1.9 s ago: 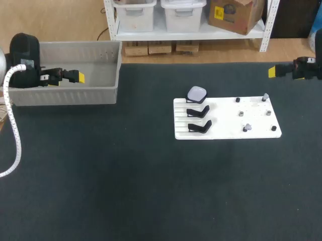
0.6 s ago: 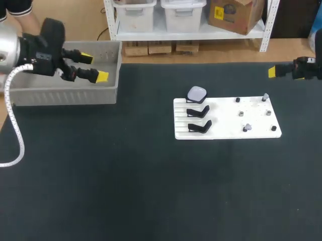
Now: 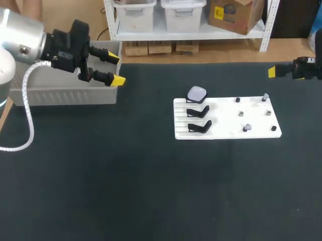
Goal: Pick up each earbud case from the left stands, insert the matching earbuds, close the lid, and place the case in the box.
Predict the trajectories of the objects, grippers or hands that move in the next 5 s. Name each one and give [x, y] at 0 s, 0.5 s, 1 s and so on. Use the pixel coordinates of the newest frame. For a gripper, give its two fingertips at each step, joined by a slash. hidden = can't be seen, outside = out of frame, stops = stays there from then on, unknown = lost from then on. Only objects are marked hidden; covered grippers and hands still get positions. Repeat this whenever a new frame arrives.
robot's left gripper: [118, 62]/[123, 81] [125, 66]/[128, 86] [147, 71]/[148, 92] [165, 82]/[166, 98] [172, 88]/[173, 104] [180, 90]/[181, 100] [185, 90]/[186, 100] [189, 91]/[190, 100] [192, 90]/[192, 99] [193, 91]/[194, 99] [196, 93]/[196, 98]

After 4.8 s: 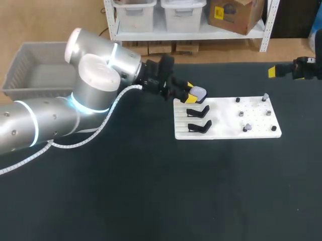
lavender earbud case: [197, 93] [197, 88] [197, 83] [197, 82] [196, 86] [196, 92] [195, 95] stops
robot's left gripper: [195, 92]/[196, 99] [197, 91]/[197, 96] [196, 79]/[196, 84] [198, 84]/[198, 90] [196, 87]/[197, 93] [196, 93]/[196, 99] stops
robot's right gripper: [270, 75]/[293, 76] [270, 75]/[293, 76] [270, 75]/[293, 76] [270, 75]/[293, 76] [270, 75]/[293, 76] [265, 81]/[287, 81] [246, 105]/[266, 101] [217, 109]/[240, 106] [199, 109]/[223, 107] [199, 104]/[222, 105] [199, 99]/[221, 102]

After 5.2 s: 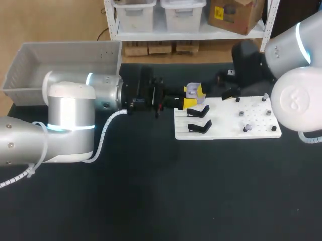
robot's right gripper: [200, 95]/[222, 98] [202, 76]/[226, 73] [235, 82]/[258, 68] [250, 81]/[276, 65] [248, 81]/[275, 65] [252, 93]/[278, 77] [253, 99]/[276, 87] [256, 104]/[277, 93] [258, 102]/[276, 94] [261, 101]/[273, 96] [261, 101]/[272, 96]

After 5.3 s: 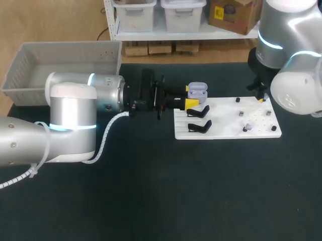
lavender earbud: [265, 97] [266, 97] [267, 97] [266, 93] [266, 90] [265, 86] [263, 86] [250, 89] [240, 90] [233, 88] [221, 88]
robot's right gripper: [262, 101]/[271, 96] [263, 100]/[271, 97] [264, 100]/[269, 98] [263, 94]/[268, 92] [263, 91]/[269, 89] [262, 89]/[267, 87] [260, 89]/[265, 87] [253, 88]/[260, 87] [236, 91]/[243, 91] [231, 88]/[238, 88] [218, 90]/[224, 91]

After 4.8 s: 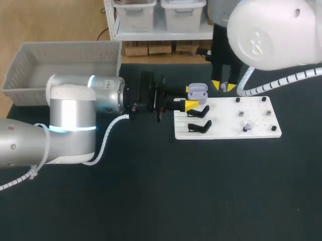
lavender earbud case: [198, 94] [204, 95] [204, 96] [205, 97] stops
lavender earbud: [224, 87] [218, 88] [218, 90] [214, 92] [210, 94] [210, 94] [210, 92] [211, 93] [210, 94] [210, 99] [210, 99]
robot's left gripper: [199, 95]/[199, 102] [205, 96]/[204, 104] [205, 98]/[205, 105] stops
robot's right gripper: [220, 89]/[227, 90] [215, 90]/[222, 92] [216, 90]/[223, 92] [212, 94]/[218, 97] [209, 96]/[215, 99] [209, 95]/[215, 98] [209, 94]/[215, 97] [210, 95]/[215, 98] [206, 97]/[214, 101] [204, 97]/[233, 104] [238, 112]/[256, 116]

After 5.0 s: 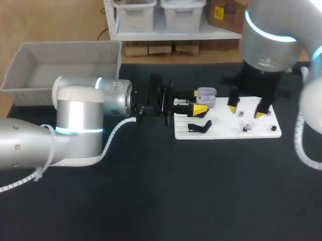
lavender earbud: [248, 127] [248, 127] [248, 127] [248, 127] [248, 127] [249, 128] [251, 123] [255, 107] [250, 90] [237, 89] [222, 90]
robot's right gripper: [238, 112]/[256, 116] [249, 122]/[267, 125] [248, 129]/[263, 131] [243, 130]/[257, 132] [244, 128]/[255, 131] [245, 129]/[253, 130] [246, 127]/[252, 128] [254, 112]/[260, 114] [243, 90]/[249, 90] [239, 90]/[245, 91] [216, 90]/[222, 88]

